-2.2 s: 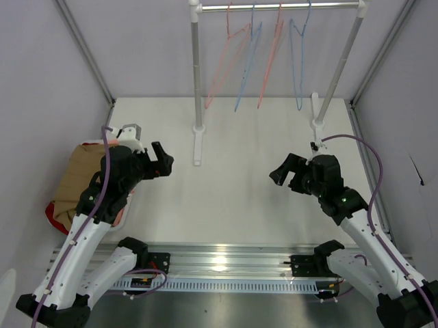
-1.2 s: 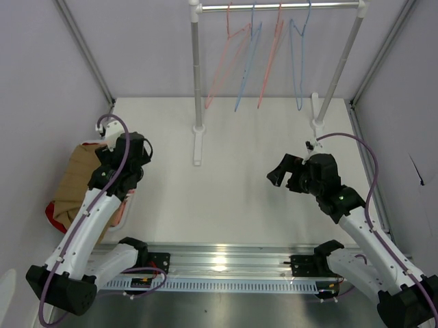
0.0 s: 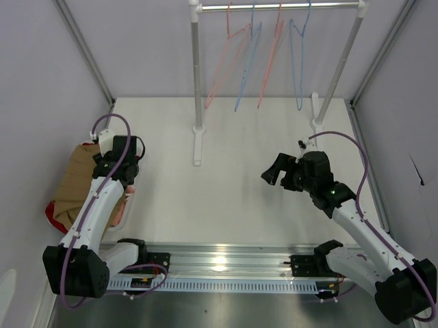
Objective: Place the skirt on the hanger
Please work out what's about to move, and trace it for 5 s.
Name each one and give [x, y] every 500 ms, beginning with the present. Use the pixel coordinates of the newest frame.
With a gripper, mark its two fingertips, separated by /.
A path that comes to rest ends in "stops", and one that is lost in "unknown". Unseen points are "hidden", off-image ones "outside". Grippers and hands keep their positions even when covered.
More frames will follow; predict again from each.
brown skirt with white lining: [87, 191] [89, 191] [105, 187] [124, 179] [128, 179] [129, 179] [135, 176] [166, 166] [202, 172] [216, 188] [217, 192]
robot's left gripper: [106, 175]/[117, 169] [112, 169]/[112, 169] [113, 143]/[113, 143] [121, 132]/[121, 132] [132, 137]/[132, 137] [137, 138]/[137, 138] [139, 134]/[139, 134] [151, 123]/[151, 123] [180, 128]/[180, 128] [205, 168]/[205, 168] [210, 184]/[210, 184]
robot's right gripper: [263, 175]/[281, 179] [262, 175]/[279, 179] [258, 174]/[275, 177] [209, 174]/[223, 165] [178, 169]/[192, 160] [165, 176]/[179, 167] [171, 162]/[171, 162] [203, 137]/[204, 136] [242, 132]/[243, 131] [259, 174]/[260, 174] [255, 202]/[270, 202]

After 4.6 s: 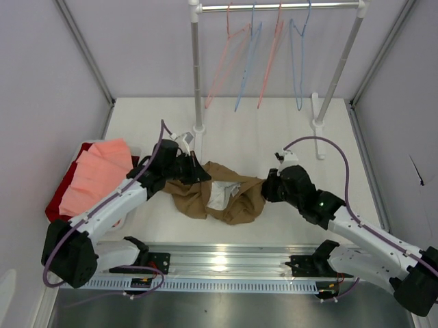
brown skirt with white lining: [217, 193] [217, 192] [218, 192] [218, 192] [216, 191] [215, 191] [221, 188] [236, 181] [250, 182] [247, 194] [245, 197]
robot's left gripper: [209, 177]/[209, 177] [210, 183]/[210, 183] [211, 184]/[211, 184] [211, 184]/[211, 184] [201, 189]/[216, 190] [197, 206]/[212, 208] [202, 206]/[204, 206] [213, 160]/[213, 160] [217, 163]/[217, 163] [218, 183]/[218, 183] [210, 198]/[213, 197]
robot's right gripper: [260, 187]/[263, 187] [258, 201]/[275, 203] [259, 185]/[278, 189] [267, 201]/[271, 202] [265, 193]/[265, 193] [265, 190]/[265, 190] [266, 187]/[266, 187] [294, 139]/[294, 139] [295, 133]/[295, 133] [278, 177]/[278, 177] [271, 192]/[271, 192]

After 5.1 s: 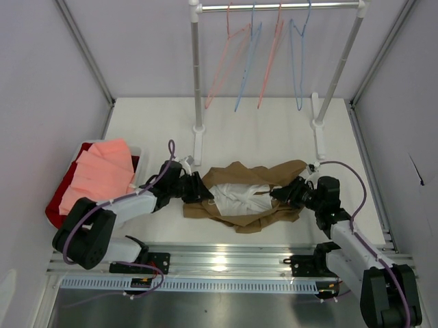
pink wire hanger: [228, 60] [228, 60] [228, 60] [228, 60] [228, 60] [228, 60] [228, 60] [227, 59] [227, 51] [223, 51] [214, 60]
robot's left gripper: [208, 199]/[213, 197] [203, 189]/[213, 189] [194, 178]/[206, 179] [188, 112]/[204, 114] [205, 75]/[222, 80] [213, 68]/[230, 73] [219, 59]/[233, 63] [225, 60]/[227, 60] [226, 46]/[226, 46] [224, 48]/[224, 48] [212, 58]/[212, 58]
robot's right gripper: [271, 193]/[273, 194] [273, 190]/[281, 195] [276, 184]/[285, 189] [278, 183]/[288, 188] [279, 179]/[289, 184] stops

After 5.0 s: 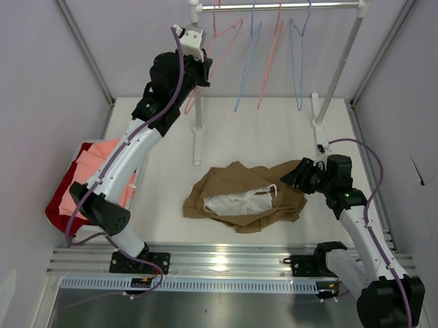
pink wire hanger: [213, 61] [196, 96] [190, 139] [198, 180] [212, 194] [218, 194] [221, 192] [224, 194] [231, 195] [241, 196] [248, 198]
robot's left gripper: [211, 60]/[211, 60] [193, 94]/[193, 94] [184, 143]/[185, 143] [192, 181]/[192, 182] [203, 195]/[203, 195] [210, 194]/[210, 194] [213, 192]/[213, 192] [216, 193]/[216, 193] [221, 193]/[221, 194] [234, 197]/[234, 197] [241, 200]/[241, 200]
robot's right gripper: [281, 178]/[288, 181] [282, 179]/[289, 182] [282, 180]/[290, 183] [281, 182]/[287, 184] [278, 187]/[282, 188] [275, 189]/[280, 190] [275, 189]/[277, 189] [275, 189]/[276, 189] [275, 189]/[276, 189] [275, 190]/[276, 190] [277, 191]/[280, 192]

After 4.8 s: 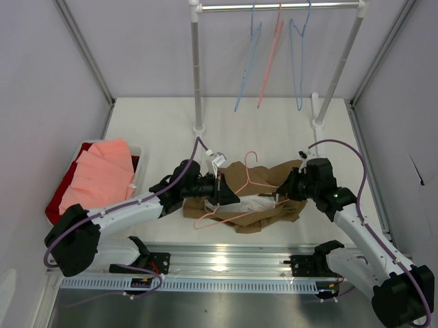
pink wire hanger: [247, 198] [252, 197] [255, 195] [254, 193] [255, 193] [254, 192] [254, 186] stops
robot's left gripper: [239, 200]/[239, 200] [244, 199]/[244, 199] [247, 198]/[247, 198] [247, 198]/[247, 198] [229, 186]/[240, 191] [196, 177]/[205, 178] [203, 198]/[205, 198] [219, 205]/[220, 205] [220, 209]/[221, 210] [216, 216]/[217, 216] [212, 221]/[213, 221]
robot's right gripper: [277, 191]/[278, 191] [269, 183]/[278, 183] [251, 179]/[262, 177] [255, 176]/[256, 176] [258, 174]/[259, 174] [259, 171]/[260, 171] [259, 165]/[260, 165] stops

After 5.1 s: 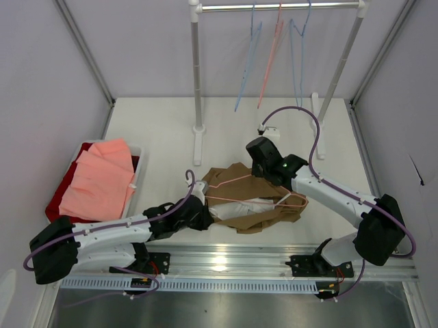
robot's left gripper: [212, 219]/[213, 220] [215, 212]/[218, 212] [214, 213]/[218, 215] [215, 212]/[219, 213] [218, 212]/[218, 212] [218, 207]/[218, 207] [216, 210]/[217, 210] [216, 211]/[221, 213] [220, 212]/[220, 213] [220, 207]/[220, 207] [210, 206]/[210, 206]

